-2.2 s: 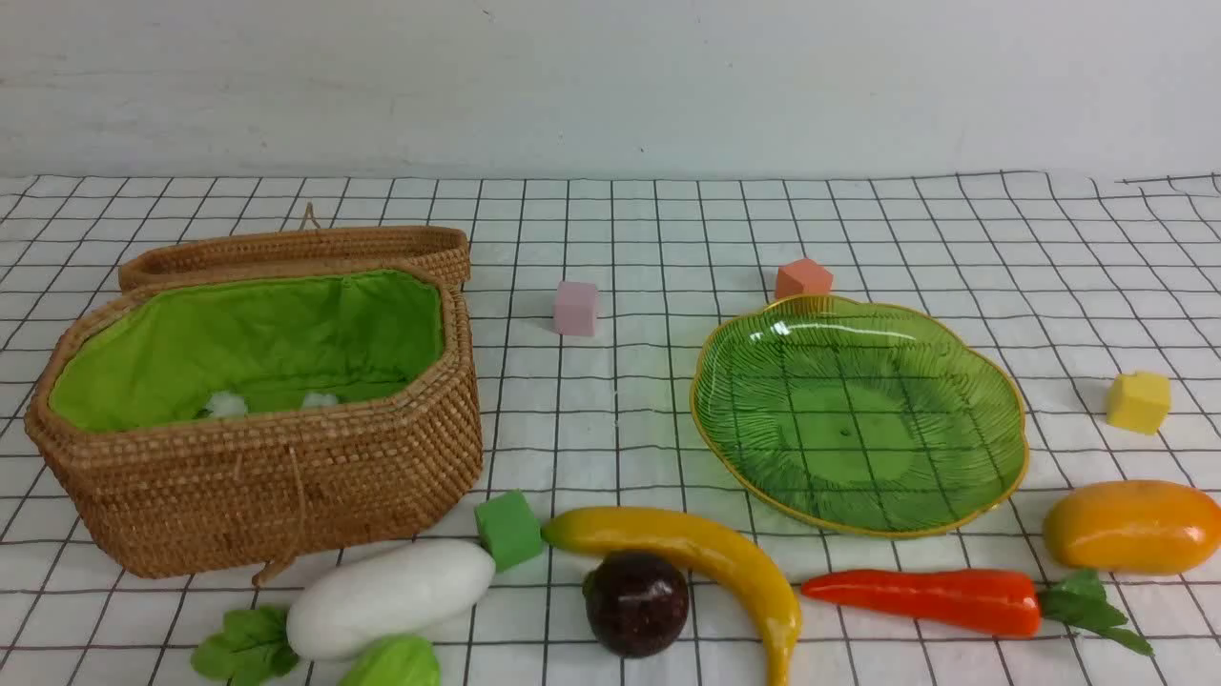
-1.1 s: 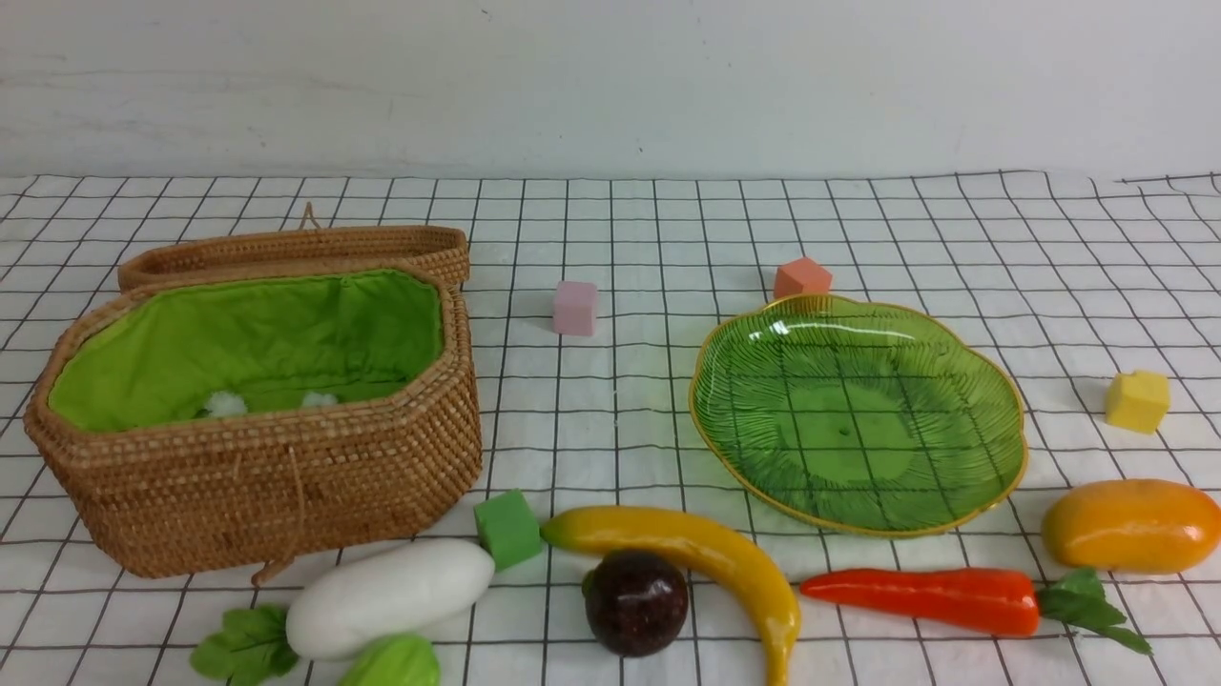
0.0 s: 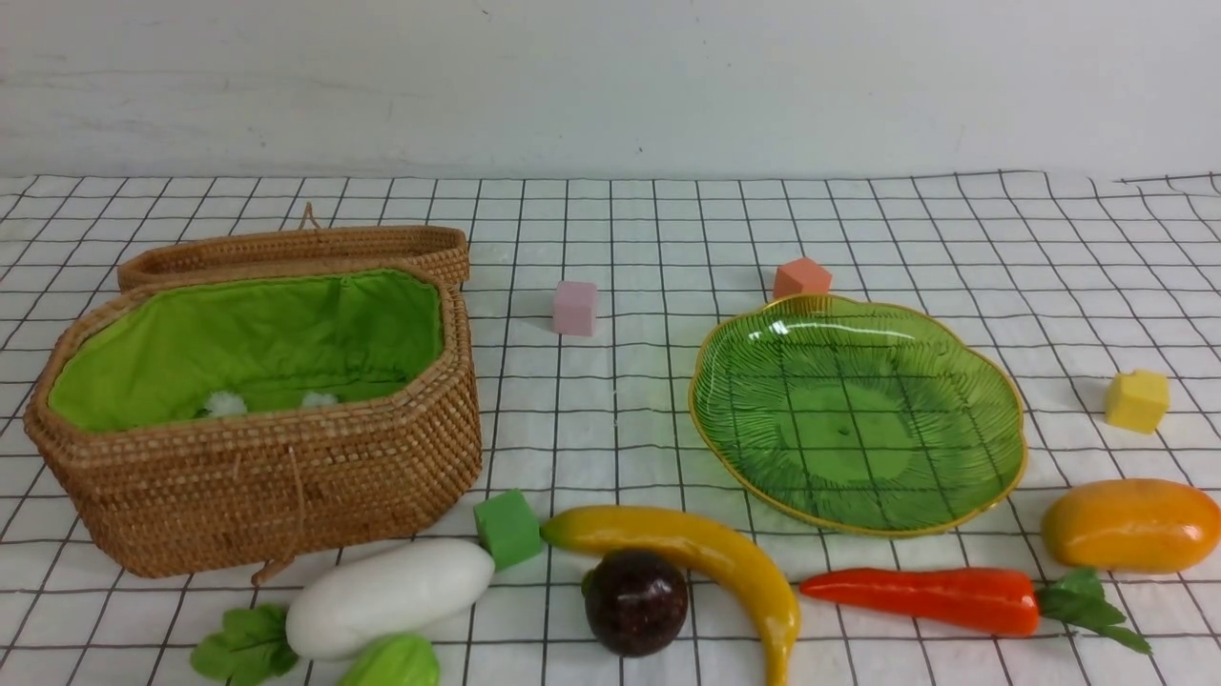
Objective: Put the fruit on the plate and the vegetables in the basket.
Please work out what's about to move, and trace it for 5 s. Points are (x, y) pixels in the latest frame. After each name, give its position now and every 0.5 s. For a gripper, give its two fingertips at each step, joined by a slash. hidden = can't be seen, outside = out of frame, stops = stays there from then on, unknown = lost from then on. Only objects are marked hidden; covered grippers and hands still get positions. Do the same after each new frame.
orange mango: (1133, 526) (1133, 526) (1132, 524) (1093, 501) (996, 454) (899, 406) hidden hidden (873, 437) (861, 436) (879, 432)
dark purple round fruit: (635, 602) (635, 602) (635, 602) (635, 602) (635, 602) (635, 602) (635, 602) (635, 602) (640, 561) (739, 448) (821, 408)
robot's right gripper: outside outside (1158, 468)/outside (1108, 503)/(1170, 583) (1107, 350)/(1176, 401) (810, 337)/(873, 338) (801, 398)/(877, 396) (628, 585)/(704, 529) (617, 621)/(684, 571) (708, 361)/(785, 346) (764, 397)/(849, 387)

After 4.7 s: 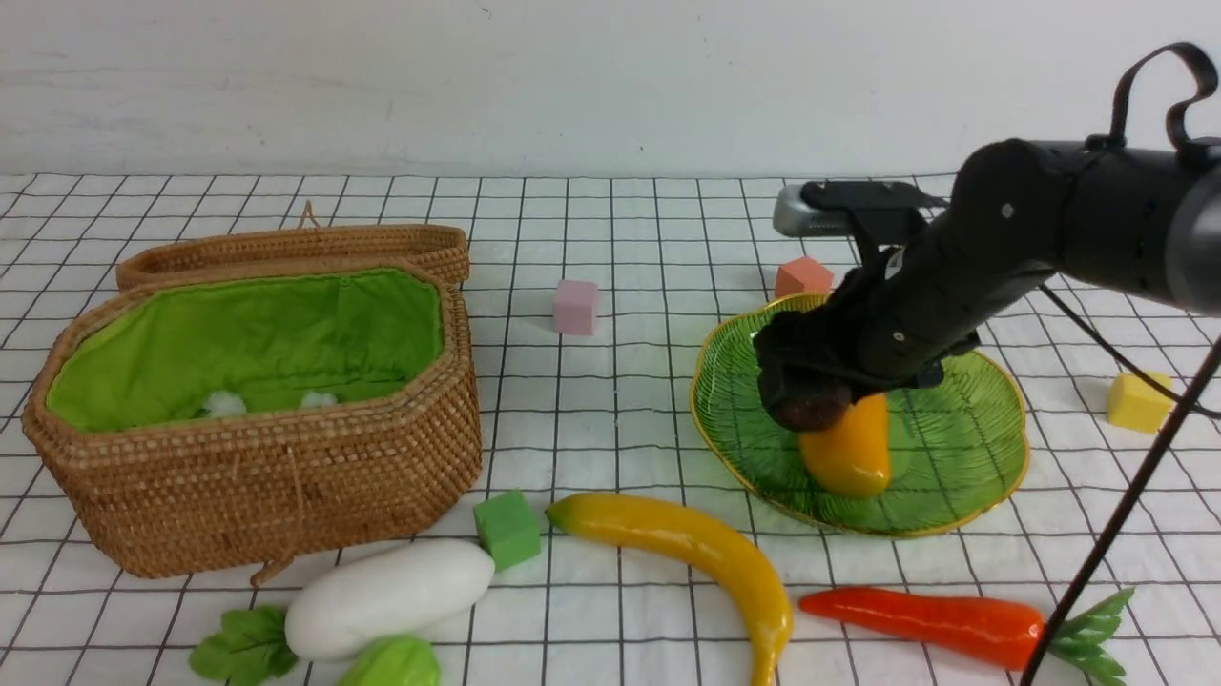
orange mango: (843, 431) (902, 433) (962, 434) stops
dark purple round fruit: (805, 387) (831, 422) (857, 457) (836, 461) (828, 459) stops
yellow banana: (700, 551) (695, 550) (691, 549) (790, 280) (876, 404) (863, 407) (850, 409) stops
carrot with green leaves: (977, 625) (977, 625) (977, 625) (977, 625) (977, 625) (973, 628) (970, 630) (768, 577) (516, 511) (264, 444) (214, 431)
robot's right gripper: (765, 390)/(839, 383) (701, 457)/(769, 405) (663, 573)/(688, 540) (760, 280)/(803, 271) (848, 364)/(916, 368) (884, 522)/(933, 480) (958, 666)/(989, 607) (753, 486)/(771, 442) (254, 239)/(299, 198) (274, 333)/(338, 262) outside

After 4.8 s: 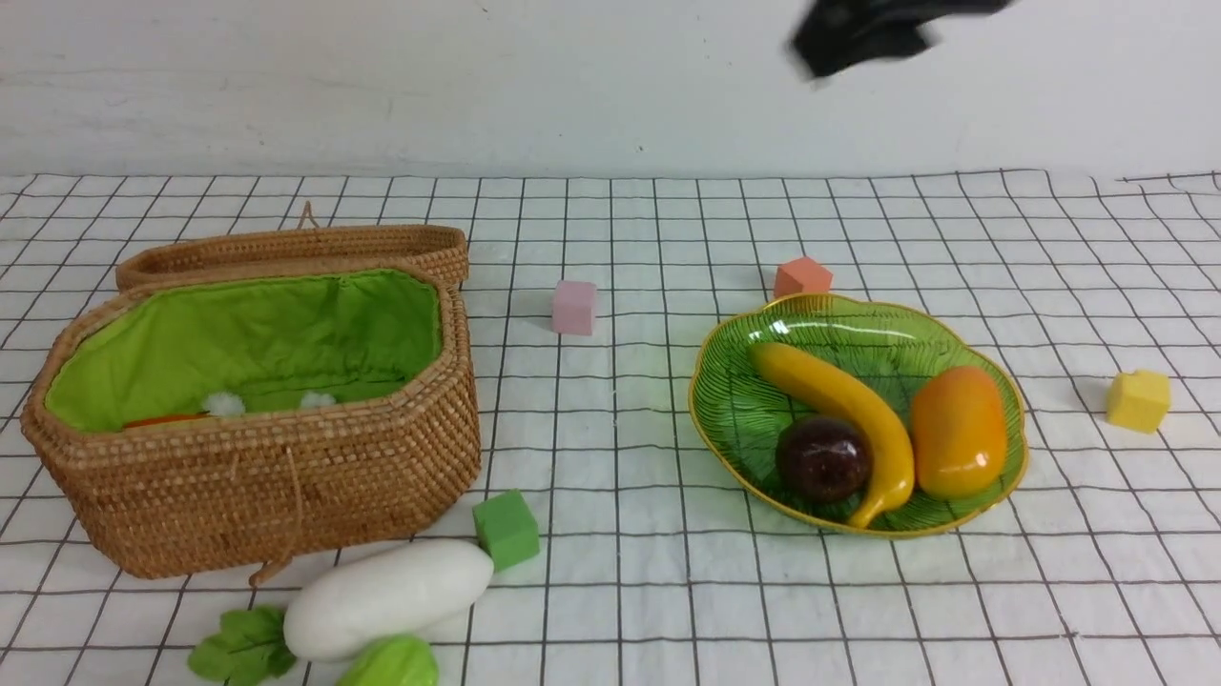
light green gourd: (389, 673) (389, 673) (389, 673) (389, 673) (389, 673) (389, 673) (389, 673) (389, 673) (389, 673) (385, 663) (328, 517)
robot's left gripper: outside outside outside outside outside outside outside outside outside (302, 655)/(392, 683) outside
robot's right gripper: (846, 30)/(901, 1) outside outside outside outside outside outside stops

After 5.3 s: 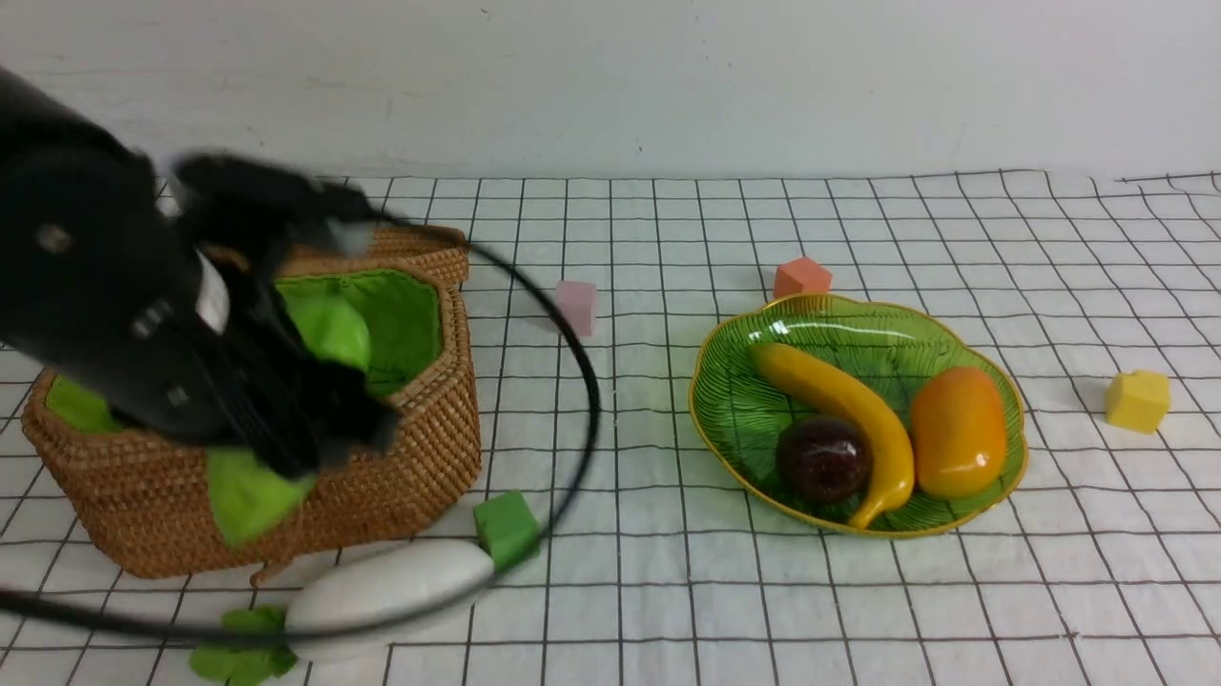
light green gourd: (290, 419) (294, 399) (298, 381) (305, 383) (311, 385) (317, 387) stops
white radish with leaves: (361, 606) (361, 606) (353, 590) (296, 471) (238, 352) (192, 258) (219, 321) (245, 384) (258, 414) stops
robot's left gripper: (246, 426)/(329, 454) (107, 263)/(198, 255) (219, 334)/(332, 365) (371, 535)/(441, 591) (379, 543)/(436, 596) (215, 178)/(284, 241) (199, 227)/(291, 301) outside outside outside outside

